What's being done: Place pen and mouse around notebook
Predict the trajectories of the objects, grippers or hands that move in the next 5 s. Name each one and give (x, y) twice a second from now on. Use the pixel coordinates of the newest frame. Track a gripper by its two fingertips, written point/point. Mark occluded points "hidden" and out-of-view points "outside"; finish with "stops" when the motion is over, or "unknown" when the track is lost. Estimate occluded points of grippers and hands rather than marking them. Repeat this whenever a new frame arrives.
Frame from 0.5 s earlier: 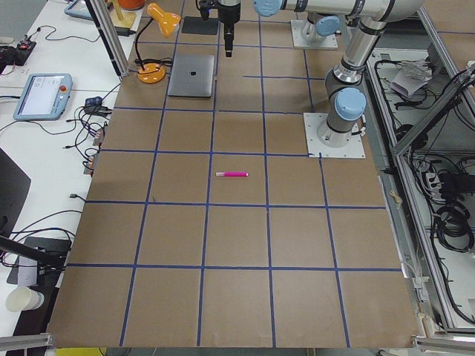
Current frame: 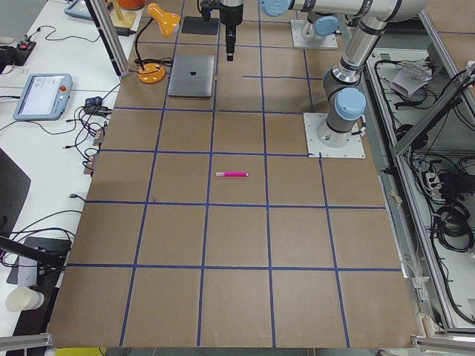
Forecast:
pink pen: (232, 174) (232, 174) (232, 174) (232, 174) (232, 174) (231, 170) (225, 151) (220, 131) (220, 113) (225, 96) (230, 79)
white computer mouse: hidden hidden (230, 10) (230, 10) (230, 10) (228, 11) (216, 14) (205, 17) (199, 19) (198, 21) (197, 23)
right gripper: (230, 61)/(230, 58) (233, 113)/(233, 109) (235, 164)/(235, 160) (235, 174)/(235, 169) (235, 177)/(235, 172) (234, 174)/(234, 170) (231, 153)/(229, 149) (227, 132)/(224, 128) (226, 112)/(223, 110) (230, 95)/(226, 93) (233, 77)/(229, 76)
left gripper: outside outside outside outside outside (226, 15)/(226, 9) (215, 17)/(215, 11) (203, 20)/(203, 14) (198, 19)/(198, 14) (199, 15)/(199, 10) (200, 11)/(200, 6)

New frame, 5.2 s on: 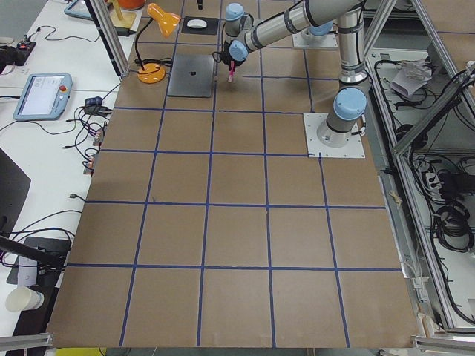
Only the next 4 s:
right gripper: (234, 70)/(230, 70) (236, 69)/(230, 68) (238, 68)/(230, 67) (236, 66)/(230, 64) (231, 62)/(229, 59) (228, 59)/(228, 56) stops

